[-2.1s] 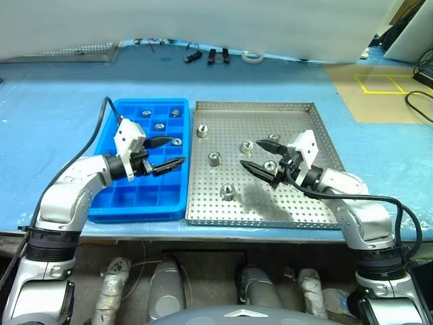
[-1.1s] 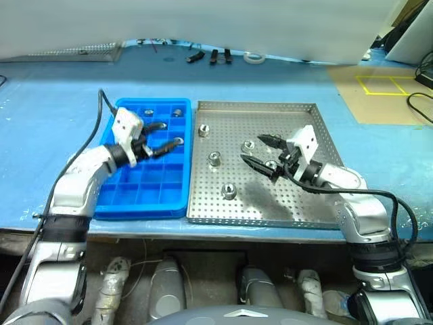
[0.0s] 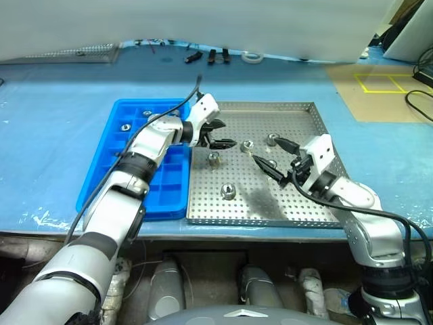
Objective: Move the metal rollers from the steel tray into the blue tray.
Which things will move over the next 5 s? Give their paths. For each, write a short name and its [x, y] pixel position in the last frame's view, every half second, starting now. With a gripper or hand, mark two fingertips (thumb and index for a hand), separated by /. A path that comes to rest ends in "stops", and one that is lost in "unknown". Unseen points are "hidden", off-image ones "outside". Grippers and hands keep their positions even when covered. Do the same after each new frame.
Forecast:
metal roller: [214, 159] [208, 160] [207, 159] [206, 160] [203, 157] [167, 155] [131, 153] [140, 137] [156, 133] [159, 140] [130, 149]
metal roller: [228, 192] [223, 192] [223, 192] [222, 192] [225, 193] [239, 196] [254, 198] [262, 198] [262, 198] [258, 197] [238, 194]
metal roller: [271, 167] [264, 166] [264, 166] [263, 166] [263, 166] hidden hidden hidden hidden hidden [279, 170]
metal roller: [247, 147] [240, 146] [240, 146] [239, 146] [239, 146] hidden hidden hidden hidden hidden [256, 148]
left gripper: [226, 125]/[237, 143] [210, 143]/[212, 164] [209, 152]/[206, 171] [209, 155]/[207, 168] [205, 151]/[206, 164] [167, 150]/[173, 160] [130, 148]/[141, 155] [137, 133]/[150, 137] [153, 129]/[164, 134] [152, 130]/[177, 133] [218, 140]/[228, 160]
right gripper: [273, 139]/[252, 155] [282, 148]/[258, 161] [284, 148]/[260, 161] [283, 148]/[259, 161] [270, 144]/[248, 158] [233, 137]/[218, 158] [196, 131]/[189, 157] [200, 131]/[192, 156] [205, 129]/[196, 154] [210, 126]/[200, 152] [258, 136]/[241, 157]

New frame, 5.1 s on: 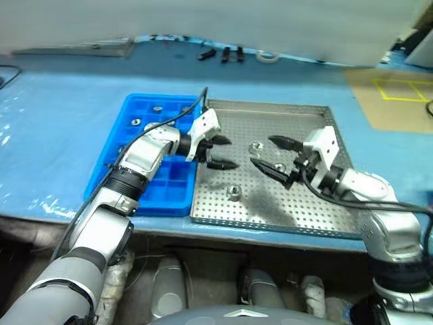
metal roller: [124, 151] [114, 158] [109, 162] [108, 164] [107, 165] [107, 165] hidden [149, 145] [159, 142] stops
metal roller: [234, 193] [226, 193] [223, 193] [222, 194] [223, 191] [220, 168] [191, 144] [140, 165] [123, 174] [136, 175] [142, 177]
metal roller: [279, 170] [269, 168] [264, 167] [263, 167] [262, 167] [263, 168] hidden hidden hidden hidden hidden
metal roller: [256, 148] [245, 147] [240, 147] [240, 147] [239, 148] [240, 148] hidden hidden hidden hidden hidden
left gripper: [231, 142]/[239, 166] [229, 165]/[226, 189] [224, 178]/[214, 201] [226, 183]/[218, 205] [229, 186]/[222, 203] [224, 162]/[223, 175] [190, 138]/[199, 149] [137, 160]/[152, 168] [119, 169]/[134, 175] [121, 166]/[139, 174] [149, 139]/[166, 149]
right gripper: [268, 137]/[250, 158] [275, 165]/[256, 187] [279, 186]/[258, 208] [279, 182]/[257, 204] [279, 181]/[257, 204] [271, 174]/[252, 197] [240, 153]/[229, 179] [211, 150]/[208, 179] [206, 151]/[204, 180] [209, 152]/[206, 180] [221, 144]/[215, 171]

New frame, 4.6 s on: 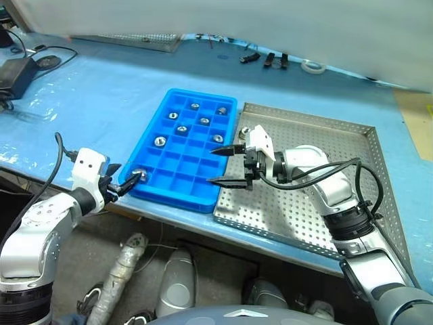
metal roller: [160, 142] [158, 142] [137, 151] [117, 160] [107, 164] [110, 162] [110, 162] [109, 163] [107, 164] [108, 163] hidden
metal roller: [139, 175] [142, 177] [124, 189] [105, 200] [96, 206] [99, 204] [98, 204] [98, 204] [96, 206] [96, 206] hidden
metal roller: hidden hidden hidden hidden [227, 161] [227, 157] [225, 151] [221, 149] [213, 145] stops
left gripper: [122, 165]/[141, 174] [156, 133]/[172, 143] [194, 133]/[207, 145] [232, 133]/[243, 148] [249, 141]/[256, 157] [234, 150]/[241, 165] [228, 145]/[236, 159] [226, 144]/[233, 155] [219, 145]/[224, 150] [228, 130]/[232, 134] [219, 122]/[225, 134]
right gripper: [210, 152]/[206, 180] [224, 142]/[217, 169] [259, 147]/[244, 169] [295, 151]/[270, 168] [308, 153]/[280, 168] [298, 152]/[272, 168] [299, 152]/[273, 168] [299, 150]/[273, 166] [297, 148]/[271, 164] [292, 148]/[267, 165] [286, 147]/[262, 164]

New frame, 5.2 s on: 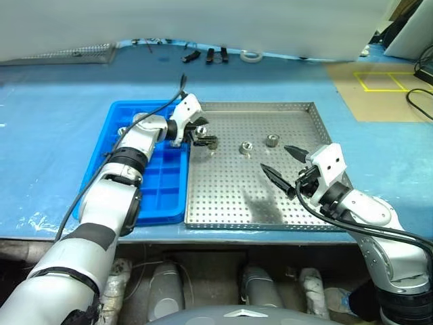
metal roller: hidden [110, 162] [107, 164] [101, 167] [101, 167] hidden hidden hidden hidden hidden hidden
metal roller: hidden [98, 204] [95, 207] [90, 210] [90, 210] hidden hidden [121, 186] [125, 183] [125, 183] [121, 186]
metal roller: [212, 143] [209, 143] [207, 143] [200, 141] [200, 141] [213, 129] [199, 134] hidden hidden hidden hidden
metal roller: [246, 148] [242, 148] [239, 147] [235, 147] [235, 147] [240, 147] [248, 148] hidden hidden hidden hidden
left gripper: [209, 122]/[218, 140] [210, 132]/[221, 147] [207, 134]/[219, 146] [204, 136]/[209, 144] [206, 137]/[211, 144] [220, 120]/[224, 125] [200, 123]/[206, 129] [159, 133]/[164, 139] [150, 133]/[162, 141] [151, 130]/[166, 139] [157, 131]/[173, 142]
right gripper: [283, 147]/[260, 163] [286, 152]/[262, 169] [288, 154]/[264, 170] [289, 154]/[265, 169] [288, 152]/[264, 169] [281, 144]/[257, 161] [258, 127]/[239, 149] [221, 127]/[210, 152] [222, 129]/[212, 156] [226, 132]/[216, 158] [234, 133]/[222, 157]

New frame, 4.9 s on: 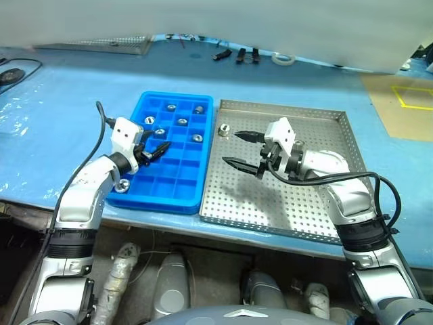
metal roller: [122, 186] [117, 188] [118, 188] hidden hidden hidden hidden hidden [97, 204] [96, 204] [104, 199]
metal roller: hidden hidden hidden hidden hidden hidden [241, 169] [236, 168] [229, 167] [225, 165] [197, 151]
metal roller: hidden [262, 150] [264, 150] hidden hidden hidden [255, 148] [250, 147] [244, 147] [241, 146] [249, 148]
left gripper: [155, 131]/[171, 142] [166, 127]/[182, 139] [185, 115]/[199, 129] [211, 130]/[221, 148] outside outside [212, 135]/[223, 152] [224, 145]/[233, 163] [229, 157]/[236, 176] [227, 158]/[232, 174] [199, 145]/[207, 157]
right gripper: [233, 133]/[222, 158] [237, 132]/[223, 155] [253, 131]/[238, 154] [279, 146]/[261, 167] outside outside [275, 139]/[256, 158] [282, 147]/[261, 165] [291, 160]/[267, 175] [293, 159]/[268, 174] [262, 146]/[243, 165]
human hand: outside outside [323, 153]/[325, 160] [49, 112]/[60, 123] outside outside [356, 155]/[369, 161] [386, 171]/[394, 174] [411, 188]/[416, 187] [420, 190]/[424, 192] outside

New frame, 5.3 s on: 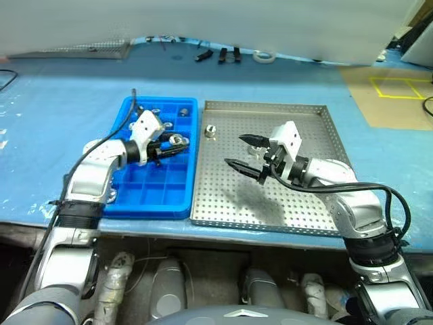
metal roller: [110, 196] [113, 192] [116, 191] [118, 189] hidden hidden hidden hidden [106, 196] hidden hidden
metal roller: [177, 141] [158, 151] [151, 159] [145, 168] [142, 170] hidden hidden hidden [137, 172] [149, 166] [152, 165]
metal roller: [255, 149] [259, 150] [261, 150] [263, 150] [257, 148] [250, 147] [246, 144] [235, 140] [215, 139] [193, 153] [189, 167]
left gripper: [179, 135]/[189, 146] [159, 141]/[172, 154] [155, 147]/[169, 160] [150, 153]/[166, 167] [201, 135]/[212, 152] [211, 137]/[222, 155] [205, 139]/[217, 157] [193, 143]/[205, 160] [173, 154]/[187, 170] [155, 163]/[171, 178] [156, 160]/[173, 174]
right gripper: [238, 137]/[224, 159] [235, 138]/[221, 161] [236, 139]/[223, 161] [238, 139]/[225, 161] [280, 125]/[258, 134] [266, 138]/[247, 143] [253, 141]/[238, 148] [241, 136]/[228, 144] [220, 136]/[209, 146] [198, 144]/[191, 159] [197, 150]/[190, 170]

